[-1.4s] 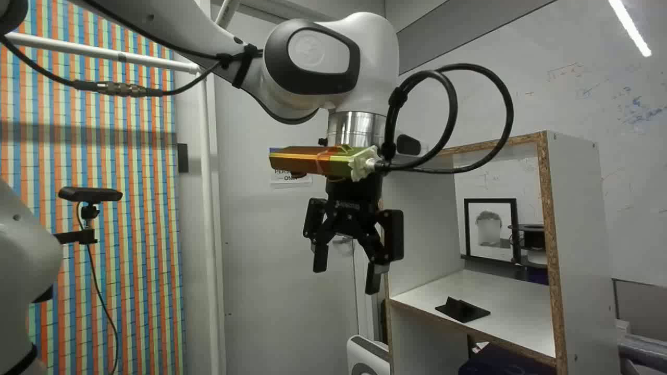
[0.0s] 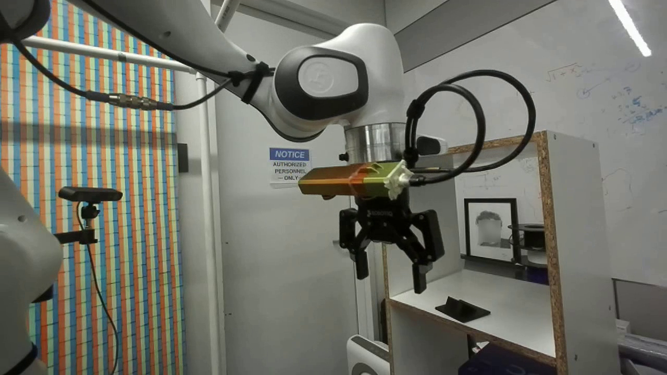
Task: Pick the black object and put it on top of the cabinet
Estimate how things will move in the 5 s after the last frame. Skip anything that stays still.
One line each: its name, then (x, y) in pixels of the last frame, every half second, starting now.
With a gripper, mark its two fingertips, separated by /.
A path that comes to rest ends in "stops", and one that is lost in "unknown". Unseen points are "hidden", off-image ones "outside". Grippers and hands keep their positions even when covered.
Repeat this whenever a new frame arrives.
black plastic stand with flat base: (463, 308) (463, 308) (463, 308) (464, 309) (464, 315) (452, 289) (436, 194) (456, 103) (488, 115) (492, 127) (497, 139)
gripper: (419, 291)/(365, 279) (466, 294)/(416, 283) (471, 310)/(430, 296) (469, 305)/(452, 300) (470, 310)/(455, 304) (459, 290)/(442, 284) (443, 183)/(425, 181) (462, 93)/(444, 95) (497, 108)/(480, 108) (535, 105)/(486, 108) (453, 95)/(399, 95)

